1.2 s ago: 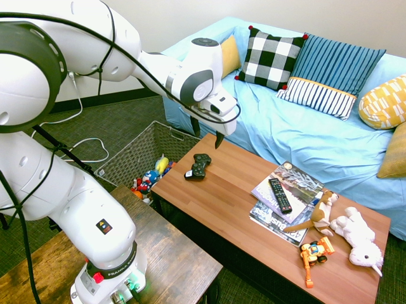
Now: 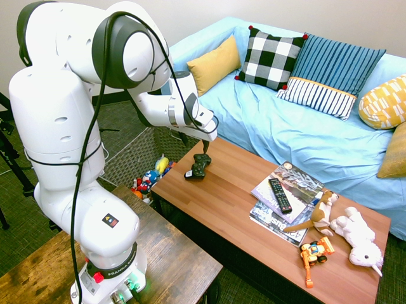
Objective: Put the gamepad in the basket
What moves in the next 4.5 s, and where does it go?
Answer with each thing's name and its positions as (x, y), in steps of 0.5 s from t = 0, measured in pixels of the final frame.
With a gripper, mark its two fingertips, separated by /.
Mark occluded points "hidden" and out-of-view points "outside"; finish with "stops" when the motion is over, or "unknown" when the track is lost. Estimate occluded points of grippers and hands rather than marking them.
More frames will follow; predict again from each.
black gamepad: (198, 167) (198, 167) (198, 167) (198, 167) (195, 159) (190, 147) (178, 134) (155, 128) (150, 145) (155, 152)
gripper: (205, 150)/(189, 145) (203, 153)/(187, 148) (205, 162)/(191, 157) (208, 167)/(194, 162) (205, 167)/(195, 162) (205, 156)/(195, 152) (187, 130)/(177, 127) (162, 125)/(152, 124) (155, 144)/(146, 142) (163, 151)/(155, 150)

